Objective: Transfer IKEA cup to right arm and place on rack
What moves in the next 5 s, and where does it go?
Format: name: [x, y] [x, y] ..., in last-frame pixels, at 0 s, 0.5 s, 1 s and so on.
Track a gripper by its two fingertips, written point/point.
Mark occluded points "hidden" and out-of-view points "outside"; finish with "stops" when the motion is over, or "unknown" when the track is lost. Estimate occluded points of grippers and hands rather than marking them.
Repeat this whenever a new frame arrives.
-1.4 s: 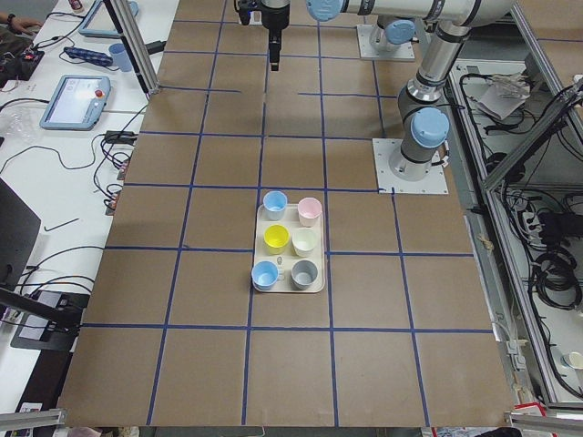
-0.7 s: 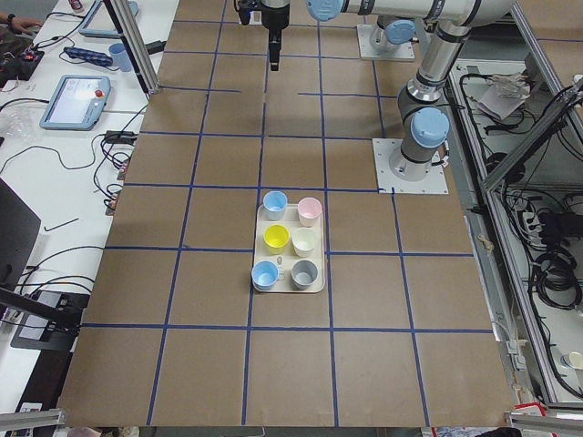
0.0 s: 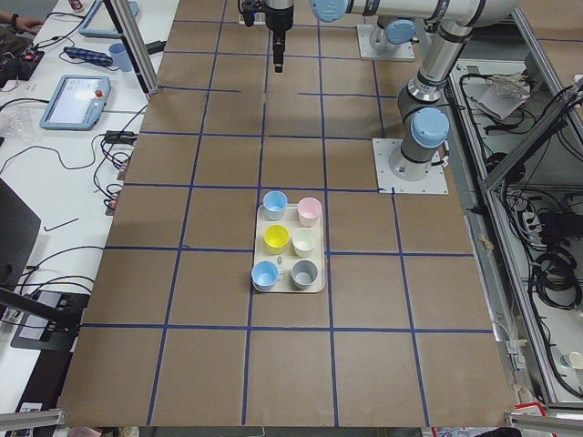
robot's left gripper: [279, 73]/[279, 54] [278, 80]/[279, 61] [273, 116]/[277, 94] [256, 163]/[267, 141] [250, 199]/[263, 178] [254, 219]/[267, 197] [255, 219]/[269, 198] [258, 223]/[272, 202] [260, 226]/[274, 206] [263, 223]/[272, 210] [266, 219]/[271, 212]

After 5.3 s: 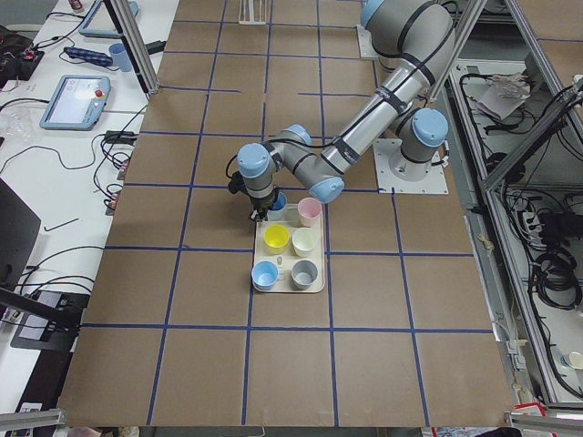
light blue cup: [275, 205] [275, 202] [274, 199] [273, 197] [272, 183] [271, 132] [271, 78] [277, 45] [283, 18] [287, 11] [292, 3]
robot's left gripper: [266, 218]/[271, 212] [268, 213]/[269, 212] [269, 210]/[270, 209] [267, 204]/[268, 204] [265, 186]/[265, 185] [263, 136]/[264, 135] [266, 91]/[266, 90] [272, 47]/[272, 46] [281, 24]/[282, 23] [290, 6]/[290, 6] [290, 3]/[291, 2]

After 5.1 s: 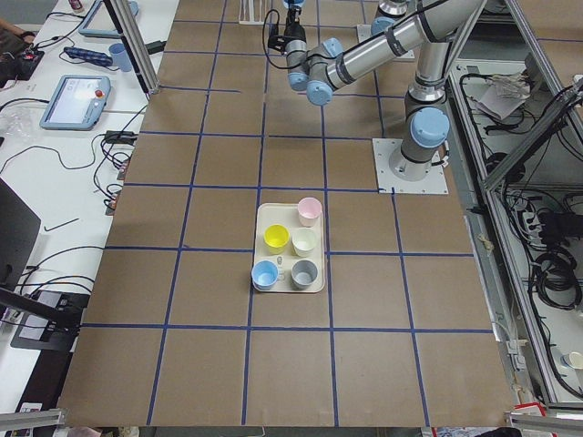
robot's left gripper: [290, 1]/[291, 0] outside outside outside outside outside outside outside outside outside outside

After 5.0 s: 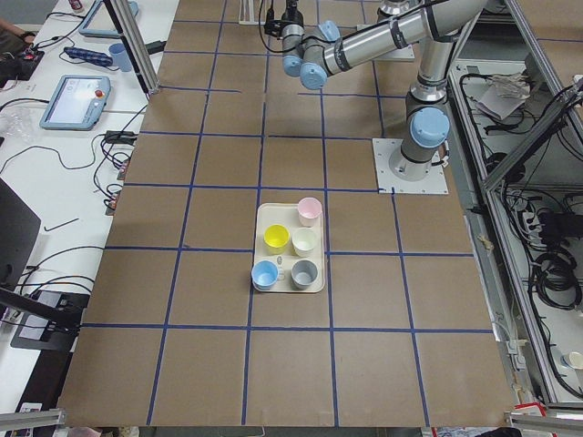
robot's left gripper: outside [285, 9]/outside [281, 40]/[285, 16] [274, 82]/[278, 57] [260, 111]/[265, 90] [255, 91]/[262, 73] [259, 67]/[265, 50] [259, 61]/[263, 44] stops

